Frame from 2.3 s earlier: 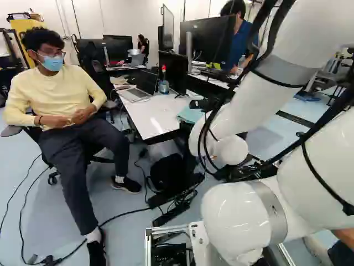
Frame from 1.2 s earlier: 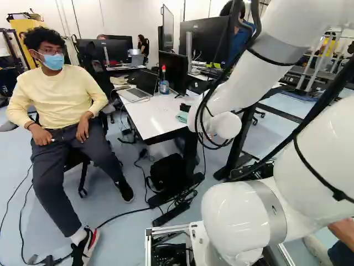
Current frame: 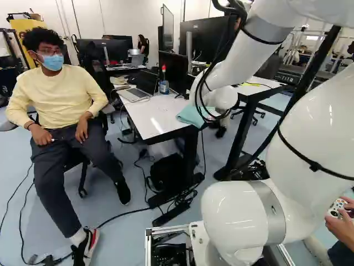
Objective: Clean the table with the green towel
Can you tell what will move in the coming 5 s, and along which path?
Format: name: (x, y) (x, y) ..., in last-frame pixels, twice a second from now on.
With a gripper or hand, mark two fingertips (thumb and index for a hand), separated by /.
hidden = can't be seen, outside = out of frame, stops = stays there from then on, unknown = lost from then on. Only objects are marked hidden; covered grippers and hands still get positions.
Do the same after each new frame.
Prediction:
hand of operator on the left: (340, 211)/(325, 217) (340, 210)/(323, 212) stops
hand of operator on the right: (345, 206)/(340, 197) (344, 206)/(327, 202) stops
robot's right gripper: (187, 96)/(209, 97) (187, 99)/(208, 99) (186, 102)/(206, 102) (185, 102)/(205, 102) (185, 102)/(204, 102) (184, 104)/(203, 105) (184, 105)/(203, 106) (184, 108)/(203, 108) (184, 110)/(203, 111) stops

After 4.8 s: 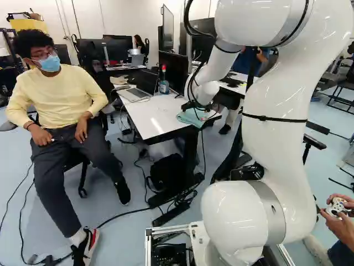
green towel: (194, 115) (193, 115) (192, 115) (192, 115) (192, 114) (191, 114) (191, 114) (191, 113) (191, 112) (191, 110) (191, 107)
robot's right gripper: (184, 111)/(203, 112) (186, 112)/(201, 112) (187, 112)/(199, 112) (190, 111)/(197, 111) (192, 110)/(195, 110) (192, 109)/(195, 109) (192, 109)/(195, 109) (193, 106)/(195, 107) (192, 103)/(194, 103) (192, 103)/(194, 103) (191, 100)/(193, 100)

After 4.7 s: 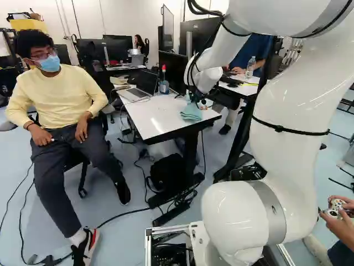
green towel: (191, 109) (190, 106) (188, 103) (185, 99) (180, 95) (175, 91) (170, 89) (166, 90) (163, 91) (160, 90) (160, 90)
robot's right gripper: (192, 102)/(194, 102) (190, 99)/(192, 99) (187, 96)/(189, 96) (183, 92)/(186, 92) (178, 87)/(181, 87) (173, 84)/(176, 84) (168, 82)/(171, 82) (164, 83)/(166, 83) (160, 83)/(163, 83) (158, 83)/(160, 83) (158, 82)/(160, 83)

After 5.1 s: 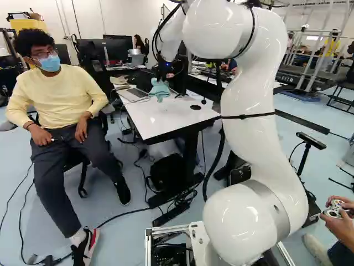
green towel: (160, 90) (159, 95) (159, 99) (159, 103) (158, 106) (158, 108) (157, 109) (158, 109) (158, 110) (159, 111) (162, 112)
robot's right gripper: (158, 83)/(160, 83) (157, 87)/(159, 87) (157, 92)/(159, 92) (157, 96)/(159, 96) (157, 100)/(159, 100) (157, 105)/(159, 105) (157, 105)/(159, 105) (157, 106)/(159, 106) (157, 107)/(159, 107) (157, 108)/(159, 108) (161, 111)/(163, 111)

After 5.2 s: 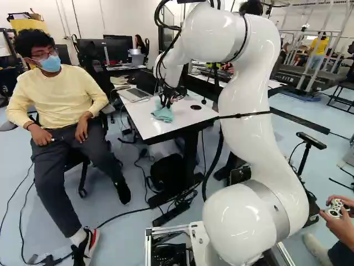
robot's right gripper: (164, 111)/(166, 111) (168, 108)/(170, 108) (163, 106)/(165, 106) (156, 108)/(158, 108) (161, 110)/(163, 110) (167, 109)/(169, 109) (166, 106)/(168, 106) (159, 105)/(161, 105) (157, 106)/(159, 106) (157, 108)/(159, 108) (157, 104)/(159, 104)

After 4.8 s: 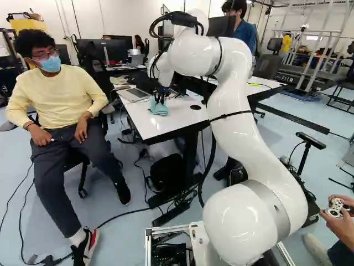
green towel: (158, 108) (159, 106) (159, 103) (160, 100) (160, 97) (161, 95) (162, 93) (162, 89) (163, 89) (167, 90) (175, 91)
hand of operator on the left: (342, 209)/(320, 211) (342, 209)/(321, 211) (342, 209)/(321, 211) (342, 209)/(321, 211) (341, 209)/(321, 211) (342, 209)/(321, 211) (341, 209)/(321, 211) (337, 206)/(317, 207) (324, 197)/(309, 199) (323, 195)/(308, 199) (332, 202)/(313, 205)
hand of operator on the right: (342, 201)/(329, 201) (342, 203)/(329, 202) (343, 204)/(329, 202) (343, 205)/(329, 202) (343, 206)/(329, 202) (343, 206)/(329, 202) (342, 205)/(329, 202) (336, 200)/(323, 197) (321, 191)/(310, 190) (320, 190)/(309, 190) (328, 196)/(316, 194)
robot's right gripper: (157, 106)/(159, 106) (157, 101)/(159, 101) (157, 97)/(159, 97) (157, 94)/(159, 94) (157, 91)/(160, 91) (158, 89)/(160, 89) (158, 87)/(161, 87) (158, 82)/(161, 82) (158, 82)/(161, 82) (163, 83)/(165, 83) (171, 84)/(173, 84)

